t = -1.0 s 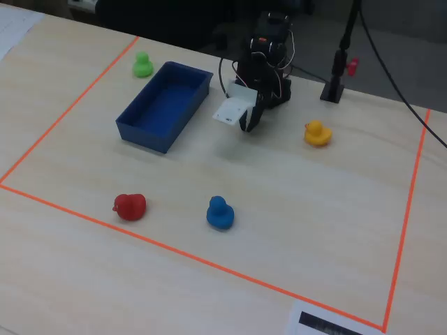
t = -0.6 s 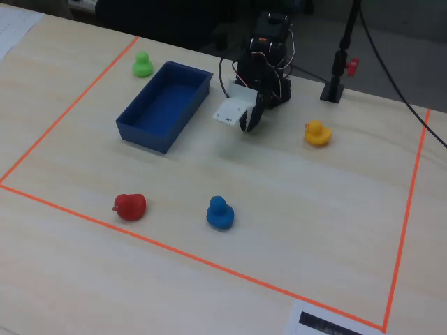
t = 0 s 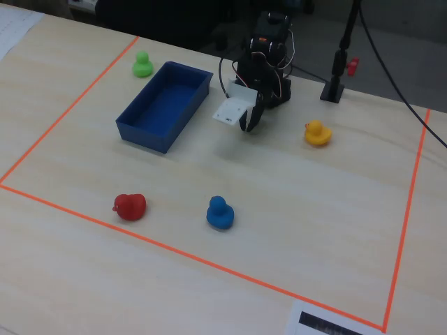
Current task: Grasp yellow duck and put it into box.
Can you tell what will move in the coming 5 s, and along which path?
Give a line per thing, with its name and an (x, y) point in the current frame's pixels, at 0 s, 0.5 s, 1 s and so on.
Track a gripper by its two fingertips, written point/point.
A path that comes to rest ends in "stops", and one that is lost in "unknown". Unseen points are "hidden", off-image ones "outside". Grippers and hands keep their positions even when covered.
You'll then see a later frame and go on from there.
yellow rubber duck: (318, 134) (318, 134) (318, 134) (318, 134) (318, 134) (318, 134) (318, 134) (318, 134) (318, 134) (318, 134) (306, 130)
gripper: (246, 132)/(246, 132) (246, 132)/(246, 132) (244, 132)/(244, 132) (245, 132)/(245, 132) (242, 124)/(257, 129) (249, 97)/(273, 108) (271, 101)/(299, 110) (302, 101)/(331, 107) (297, 118)/(326, 126) (295, 121)/(323, 129) (296, 124)/(323, 132)

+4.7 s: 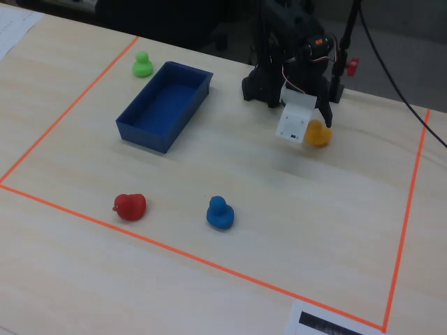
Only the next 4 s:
yellow rubber duck: (318, 134) (295, 127) (273, 121) (250, 114) (193, 103) (149, 99) (155, 118) (149, 121) (149, 121)
gripper: (297, 122)/(324, 130) (297, 126)/(314, 131) (296, 123)/(299, 124) (249, 111)/(252, 112) (143, 89)/(144, 91) (149, 93)/(150, 95) (153, 103)/(161, 114) (163, 97)/(164, 99) (242, 125)/(242, 125)

